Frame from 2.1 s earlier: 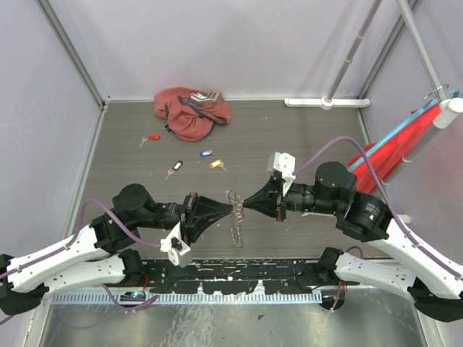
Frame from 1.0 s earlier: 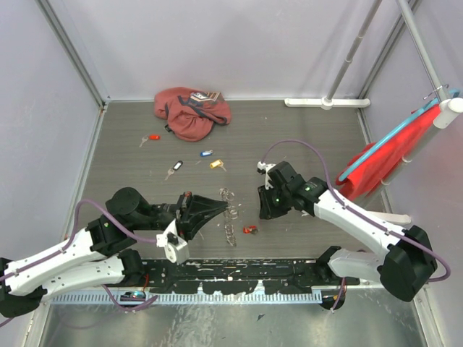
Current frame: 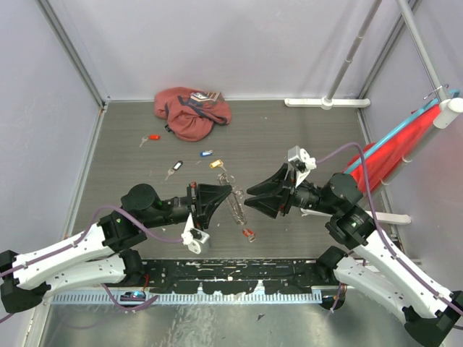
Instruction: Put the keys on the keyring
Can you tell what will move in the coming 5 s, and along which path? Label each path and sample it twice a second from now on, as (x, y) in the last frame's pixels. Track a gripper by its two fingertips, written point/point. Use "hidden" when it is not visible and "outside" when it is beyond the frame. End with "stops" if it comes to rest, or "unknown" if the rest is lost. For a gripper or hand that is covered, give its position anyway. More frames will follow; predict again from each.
large metal keyring with many clips: (233, 200) (232, 197) (232, 197) (232, 198) (236, 200) (244, 203) (248, 202) (250, 200) (251, 199) (247, 203) (245, 206)
robot's left gripper: (232, 188)/(232, 188) (231, 187)/(231, 187) (231, 187)/(231, 187) (232, 187)/(232, 187) (232, 187)/(232, 187) (228, 184)/(229, 188) (212, 171)/(220, 187) (234, 176)/(236, 185) (245, 188)/(246, 194) stops
robot's right gripper: (245, 200)/(247, 190) (240, 200)/(241, 192) (240, 200)/(241, 191) (240, 198)/(241, 190) (239, 194)/(239, 192) (244, 186)/(244, 186) (257, 180)/(257, 180) (257, 181)/(257, 181) (250, 187)/(250, 187) (248, 189)/(248, 189) (247, 190)/(247, 190)

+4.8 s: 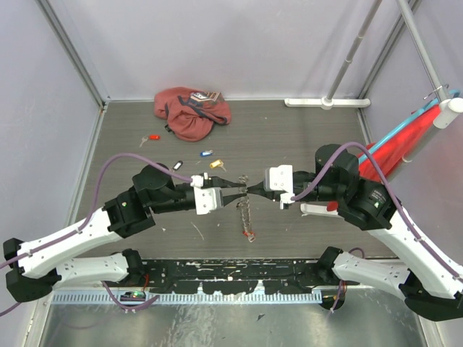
large metal keyring with many clips: (245, 205) (246, 206) (244, 209) (236, 209) (226, 202) (215, 201) (211, 198) stops
robot's left gripper: (246, 186)/(247, 193) (247, 189)/(247, 189) (243, 195)/(243, 195) (239, 201)/(239, 201) (225, 191)/(225, 191) (213, 187)/(213, 187) (208, 185)/(208, 185) stops
robot's right gripper: (248, 190)/(248, 190) (247, 189)/(247, 189) (256, 193)/(257, 181) (260, 194)/(262, 182) (252, 194)/(259, 188) (251, 229)/(261, 225) (250, 228)/(264, 229) (251, 228)/(261, 231) (254, 232)/(262, 234) (255, 234)/(258, 235) (259, 228)/(259, 228)

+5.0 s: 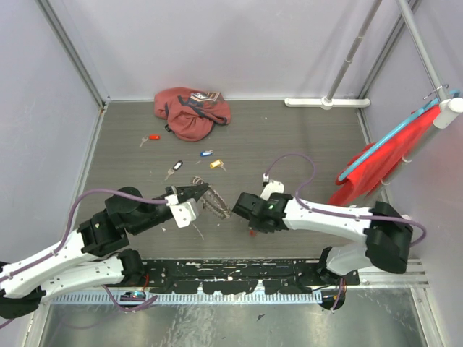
large metal keyring with many clips: (211, 198) (220, 196) (230, 196) (235, 198) (236, 198) (236, 197) (237, 199) (238, 202) (239, 205) (240, 208) (241, 211)
key with red tag: (252, 231) (259, 196) (248, 190) (242, 188) (237, 186) (239, 186) (240, 189) (241, 192) (243, 195) (244, 199) (245, 202)
robot's left gripper: (209, 185)/(209, 185) (217, 182)/(217, 182) (228, 180)/(228, 180) (232, 182)/(232, 182) (232, 181)/(232, 181) (233, 181)/(233, 181) (233, 180)/(233, 180) (232, 185)/(232, 185) (231, 204)/(231, 204) (231, 207)/(231, 207) (230, 196)/(231, 204)
robot's right gripper: (259, 225)/(259, 225) (266, 183)/(266, 183) (248, 182)/(248, 182) (239, 178)/(239, 178) (236, 178)/(236, 178) (239, 175)/(239, 175) (241, 175)/(244, 171) (245, 184)/(248, 174) (233, 205)/(233, 197) (234, 206)/(234, 204) (240, 202)/(240, 202)

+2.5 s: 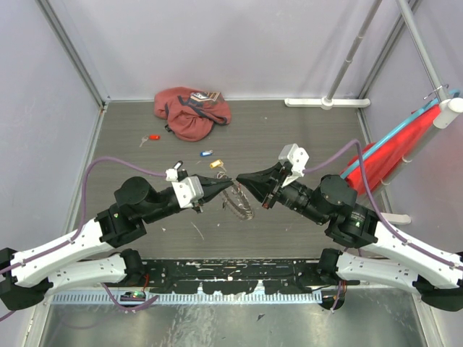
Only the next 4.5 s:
large metal keyring with many clips: (236, 197) (237, 199) (238, 202) (239, 205) (240, 208) (240, 211) (241, 213) (242, 216) (243, 219) (244, 220)
key with red tag: (239, 186) (240, 189) (241, 192) (243, 195) (244, 199) (245, 202) (246, 205) (248, 208) (249, 211) (250, 213)
robot's left gripper: (233, 181)/(233, 181) (233, 180)/(233, 180) (232, 184)/(232, 184) (231, 203)/(231, 203) (231, 207)/(231, 207) (231, 198)/(231, 205) (227, 193)/(230, 204) (240, 197)/(243, 210) (245, 203)/(247, 212) (248, 206)/(248, 207)
robot's right gripper: (239, 175)/(239, 175) (240, 175)/(243, 171) (245, 183)/(249, 174) (232, 205)/(233, 196) (234, 207)/(234, 203) (240, 203)/(240, 203) (254, 206)/(254, 206) (255, 207)/(255, 207) (253, 207)/(253, 207) (251, 207)/(251, 207)

